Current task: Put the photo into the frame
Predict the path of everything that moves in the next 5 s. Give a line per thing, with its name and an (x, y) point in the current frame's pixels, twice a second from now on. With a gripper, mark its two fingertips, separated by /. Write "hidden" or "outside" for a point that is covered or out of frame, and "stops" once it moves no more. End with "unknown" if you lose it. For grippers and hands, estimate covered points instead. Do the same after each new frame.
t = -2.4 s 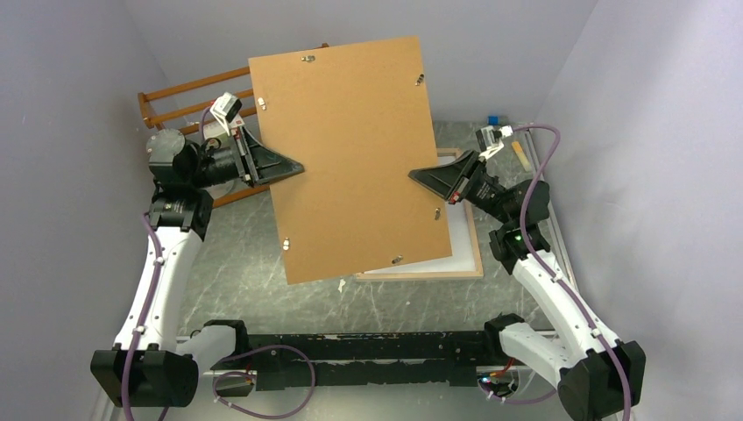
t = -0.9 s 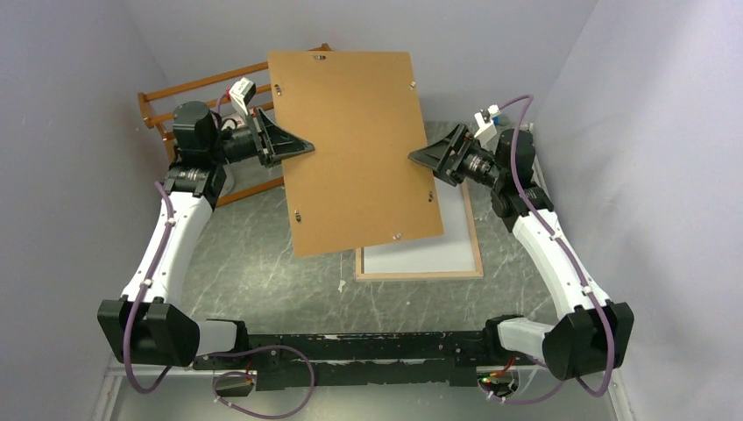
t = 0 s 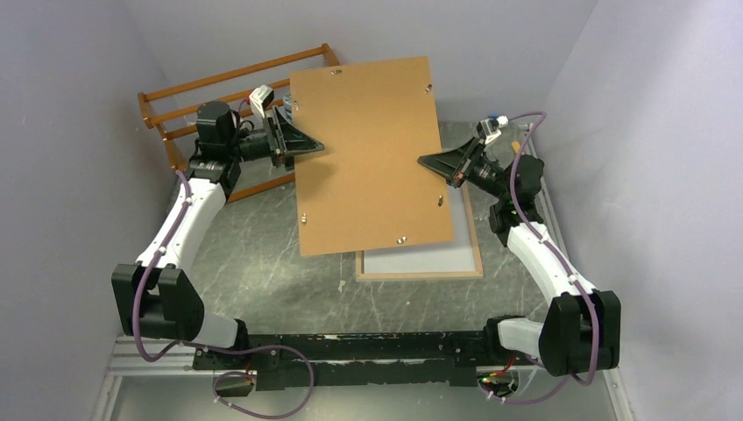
brown backing board: (369, 157) (389, 173) (410, 190) (421, 199) (419, 200) (418, 200) (416, 205) (416, 209) stops
robot's left gripper: (320, 156)/(323, 146) (315, 180)/(325, 167) (324, 202)/(336, 191) (343, 209)/(351, 202) (349, 209)/(356, 203) (354, 209)/(359, 204) stops
robot's right gripper: (419, 158)/(419, 158) (446, 172)/(446, 173) (459, 182)/(459, 182) (458, 191)/(458, 191) (456, 190)/(456, 191) (451, 191)/(451, 191) (446, 196)/(449, 201) (441, 200)/(455, 218) (434, 203)/(453, 219) (436, 204)/(464, 215) (451, 205)/(481, 215)

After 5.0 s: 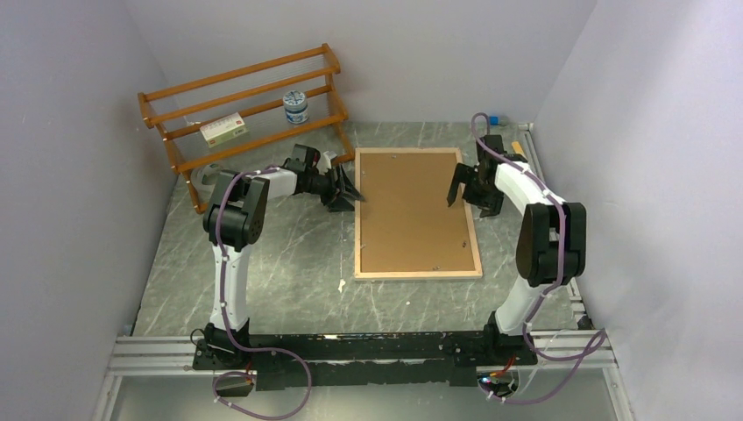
robot's left gripper: (354, 209)/(364, 200) (354, 212)/(362, 205) (351, 213)/(361, 208) (351, 214)/(360, 209) (351, 214)/(359, 209) (351, 214)/(359, 210) (351, 214)/(358, 210) (351, 214)/(358, 210) (350, 214)/(360, 209) (351, 214)/(360, 210) (350, 222)/(357, 218)
robot's right gripper: (451, 205)/(481, 215) (448, 223)/(474, 234) (448, 242)/(475, 252) (459, 252)/(476, 259) (469, 254)/(476, 257) (459, 251)/(476, 256) (464, 252)/(475, 254) (465, 252)/(473, 253) (460, 249)/(471, 248) (460, 249)/(473, 247) (425, 222)/(434, 225)

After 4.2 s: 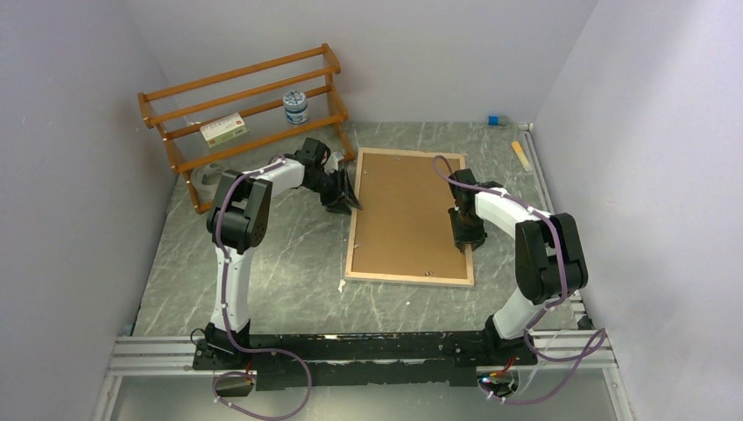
robot's left gripper: (351, 214)/(360, 209) (350, 215)/(361, 209) (353, 222)/(355, 221) (357, 228)/(359, 227) stops
robot's right gripper: (462, 249)/(471, 248) (449, 240)/(471, 239) (400, 235)/(405, 239) (367, 246)/(370, 249) (362, 246)/(366, 250) (359, 245)/(365, 251) (361, 247)/(367, 254) (358, 243)/(364, 250) (362, 238)/(372, 245) (353, 240)/(362, 246) (356, 235)/(367, 242)

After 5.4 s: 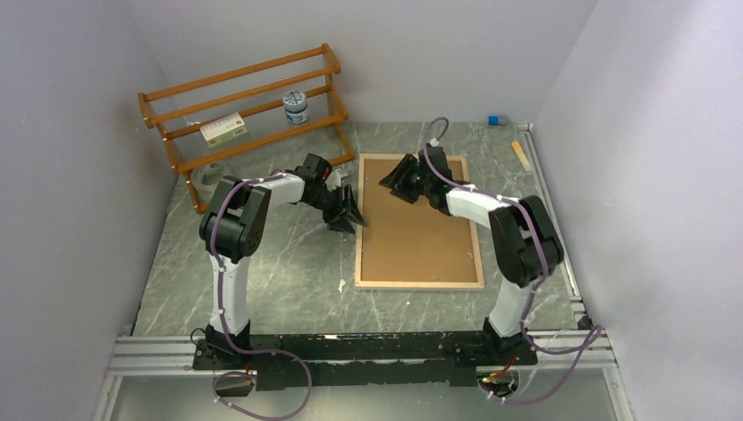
robot's right gripper: (380, 183)/(391, 191) (368, 173)/(375, 178) (358, 174)/(364, 177) (358, 174)/(365, 178) (386, 161)/(395, 168) (391, 160)/(399, 166) (393, 156)/(401, 162) (391, 154)/(397, 161) (421, 144)/(432, 155) (459, 177)/(479, 190) (460, 178)/(478, 188)

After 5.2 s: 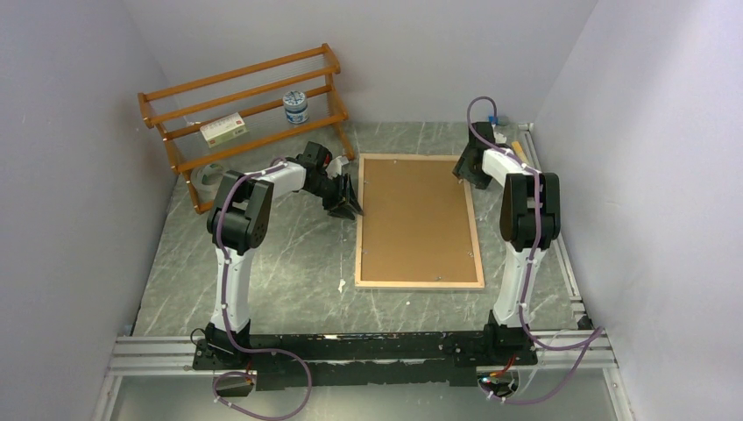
brown backing board: (417, 221) (417, 221) (415, 221) (414, 221) (414, 221) (414, 221) (412, 222) (401, 228) (383, 232) (376, 236) (371, 238)
wooden picture frame: (417, 221) (417, 221) (415, 221) (414, 221) (414, 221) (414, 221) (412, 222) (401, 228) (383, 232) (376, 236) (371, 238)
robot's left gripper: (352, 218)/(361, 214) (352, 218)/(361, 214) (352, 219)/(361, 214) (352, 218)/(361, 214) (352, 218)/(361, 214) (353, 218)/(362, 213) (353, 218)/(363, 212) (345, 208)/(356, 203) (350, 188)/(360, 184) (339, 190)/(354, 184) (275, 224)/(297, 212)
robot's right gripper: (461, 178)/(477, 186) (462, 180)/(470, 184) (460, 180)/(471, 186) (462, 184)/(471, 189) (462, 182)/(473, 187) (457, 186)/(479, 198) (456, 219)/(481, 235) (425, 250)/(450, 266) (372, 269)/(395, 285) (364, 259)/(387, 273) (330, 224)/(354, 228)

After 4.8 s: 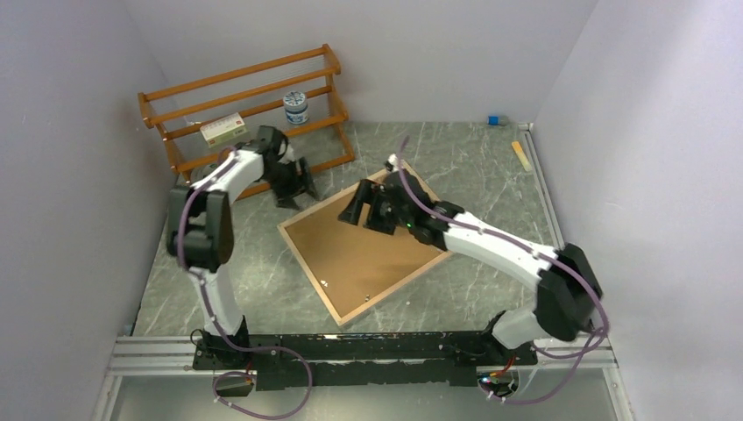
brown backing board: (371, 238) (371, 238) (381, 229) (386, 223) (387, 223) (387, 223) (387, 223) (388, 224) (393, 224) (398, 225) (401, 229)
wooden picture frame: (371, 238) (371, 238) (381, 229) (386, 223) (387, 223) (387, 223) (387, 223) (388, 224) (393, 224) (398, 225) (401, 229)
robot's left gripper: (299, 208)/(319, 199) (280, 255)/(298, 243) (302, 232)/(307, 227) (310, 216)/(316, 211) (310, 215)/(316, 211) (311, 215)/(317, 210) (311, 215)/(317, 211) (312, 216)/(317, 211) (312, 216)/(324, 206) (317, 216)/(331, 207) (322, 212)/(335, 202)
robot's right gripper: (340, 217)/(364, 224) (326, 232)/(347, 234) (326, 247)/(334, 246) (325, 249)/(334, 249) (321, 247)/(328, 246) (320, 249)/(326, 249) (320, 251)/(326, 249) (320, 251)/(326, 250) (389, 168)/(412, 176) (459, 195)/(484, 212) (460, 218)/(485, 235)

